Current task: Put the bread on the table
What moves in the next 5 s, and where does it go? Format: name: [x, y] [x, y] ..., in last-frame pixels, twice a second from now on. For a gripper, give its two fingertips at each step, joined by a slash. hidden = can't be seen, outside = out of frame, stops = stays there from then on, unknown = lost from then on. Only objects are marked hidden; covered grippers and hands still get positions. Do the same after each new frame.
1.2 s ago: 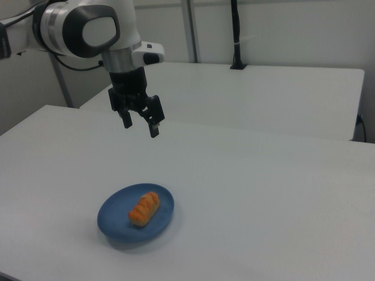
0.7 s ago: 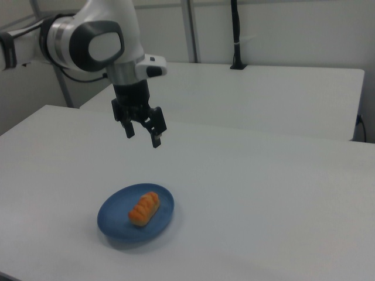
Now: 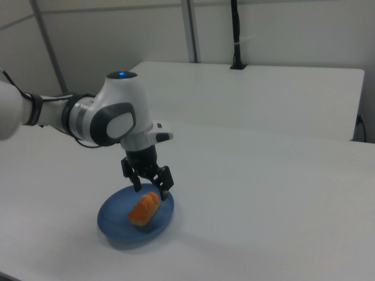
golden bread loaf: [144, 209] [144, 209] [144, 209] [142, 198] [149, 182] [179, 177] [209, 173] [240, 210] [271, 248] [283, 257] [290, 260]
gripper: [164, 198]/[140, 190] [158, 209]/[134, 203] [151, 211]/[139, 208] [147, 207]/[144, 206] [139, 173]/[136, 172] [156, 150]/[152, 149] [211, 172]/[207, 171] [266, 214]/[262, 213] [279, 252]/[275, 251] [295, 262]/[269, 257] [298, 260]/[263, 253]

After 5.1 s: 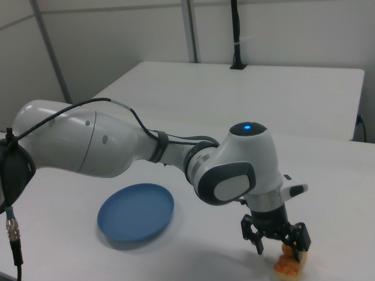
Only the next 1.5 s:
gripper: [298, 260]/[263, 253] [299, 257]/[264, 250] [302, 242]/[267, 234] [226, 169]/[197, 158]

